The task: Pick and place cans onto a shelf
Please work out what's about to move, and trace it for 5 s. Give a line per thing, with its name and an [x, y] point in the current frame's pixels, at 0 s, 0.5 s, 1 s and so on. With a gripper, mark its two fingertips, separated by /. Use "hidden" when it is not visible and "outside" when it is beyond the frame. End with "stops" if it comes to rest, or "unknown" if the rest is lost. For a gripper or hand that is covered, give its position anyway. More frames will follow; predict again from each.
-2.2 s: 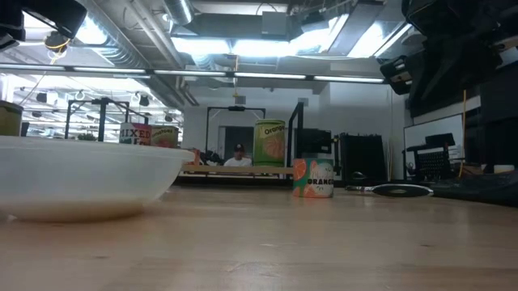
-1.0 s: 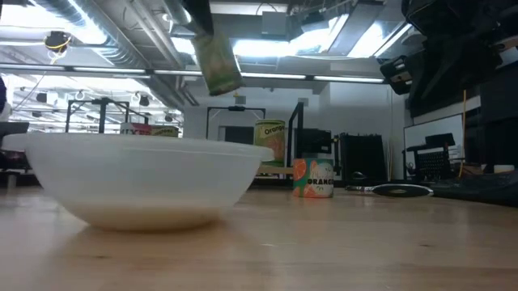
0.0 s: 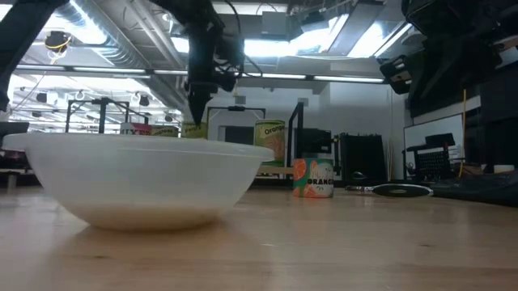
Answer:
robot's left gripper: [199, 124]/[199, 124] [201, 125]/[202, 126] [201, 125]/[202, 126] [212, 115]/[213, 116] [246, 60]/[247, 58] outside outside outside outside outside outside

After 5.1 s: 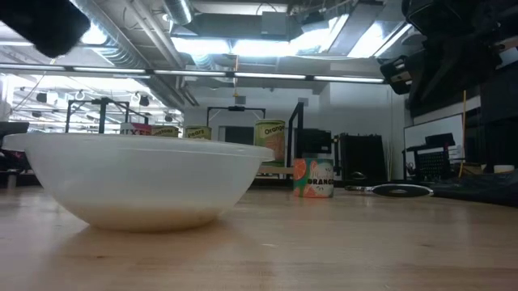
robot's left gripper: outside [87, 120]/[86, 120] [202, 136]/[202, 136] [223, 140]/[223, 140] [223, 159]/[223, 159] [227, 161]/[225, 162] [230, 140]/[228, 141] [208, 60]/[206, 58] [170, 113]/[167, 112] [187, 127]/[186, 126] [189, 125]/[188, 124]
robot's right gripper: [424, 106]/[412, 108] [424, 106]/[412, 108] [424, 106]/[412, 108] [415, 95]/[403, 98] [409, 89]/[398, 91] [410, 89]/[399, 92] [410, 89]/[399, 92] [397, 72]/[387, 75] [347, 32]/[337, 43] [269, 54]/[266, 65] [234, 136]/[232, 137]

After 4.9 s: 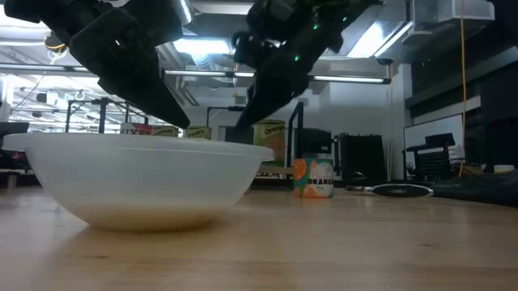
small pink can: hidden hidden hidden hidden hidden [218, 126] [234, 126] [229, 118] [229, 136] [229, 145] [229, 147]
robot's right gripper: [239, 126]/[237, 129] [232, 148]/[231, 148] [230, 166]/[229, 165] [227, 166]/[227, 166] [229, 163]/[229, 162] [215, 111]/[215, 111] [231, 114]/[231, 114] [227, 105]/[227, 105] [226, 128]/[226, 128] [224, 133]/[224, 133] [222, 136]/[222, 136]

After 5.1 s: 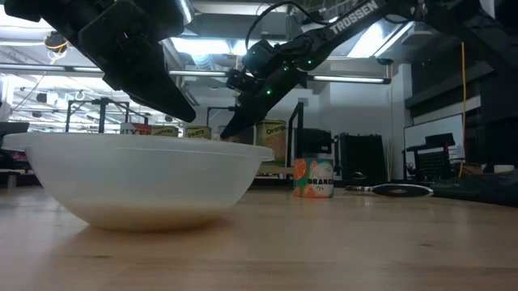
robot's left gripper: [194, 119]/[194, 117] [194, 119]/[194, 117] [194, 119]/[194, 118] [204, 113]/[204, 111] [269, 54]/[270, 52] [253, 74]/[255, 73] [243, 126]/[245, 126] [238, 137]/[239, 137] [234, 144]/[235, 145] [232, 147]/[232, 147] [238, 144]/[238, 144]
robot's right gripper: [222, 136]/[222, 136] [221, 135]/[222, 135] [236, 86]/[236, 87] [307, 25]/[303, 30] [365, 57]/[359, 63] [373, 108]/[368, 114] [376, 114]/[371, 119] stops

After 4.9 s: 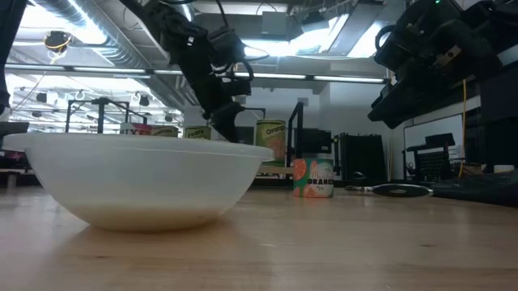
robot's left gripper: [237, 145]/[237, 145] [241, 136]/[241, 136] [238, 136]/[238, 136] [238, 142]/[238, 142] [237, 146]/[238, 146] [238, 144]/[239, 144] [253, 117]/[254, 117] [272, 65]/[273, 63] [245, 108]/[247, 106] [246, 116]/[250, 114] [253, 109]/[257, 106]
robot's right gripper: [374, 116]/[369, 120] [370, 118]/[366, 122] [369, 118]/[365, 123] [369, 118]/[365, 123] [369, 118]/[365, 123] [369, 118]/[365, 123] [369, 119]/[365, 123] [369, 119]/[365, 123] [366, 112]/[356, 121] [330, 95]/[322, 102] [321, 157]/[314, 155]

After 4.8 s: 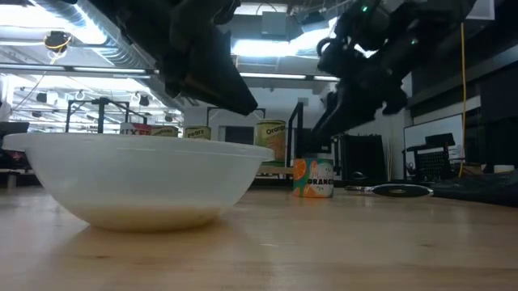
short orange and teal can: [313, 178] [312, 178] [315, 179] [270, 120] [233, 124] [230, 137] [228, 145] [227, 148] stops
robot's left gripper: [251, 111]/[255, 109] [258, 103]/[262, 100] [235, 31]/[238, 26] [177, 96]/[179, 93] [174, 109]/[176, 106] stops
robot's right gripper: [316, 139]/[310, 139] [321, 171]/[315, 168] [315, 168]/[315, 168] [274, 108]/[274, 108] [215, 91]/[215, 91] [224, 124]/[225, 124] [222, 131]/[222, 131] [220, 137]/[220, 137] [220, 137]/[221, 137] [219, 136]/[220, 136] [225, 80]/[226, 81]

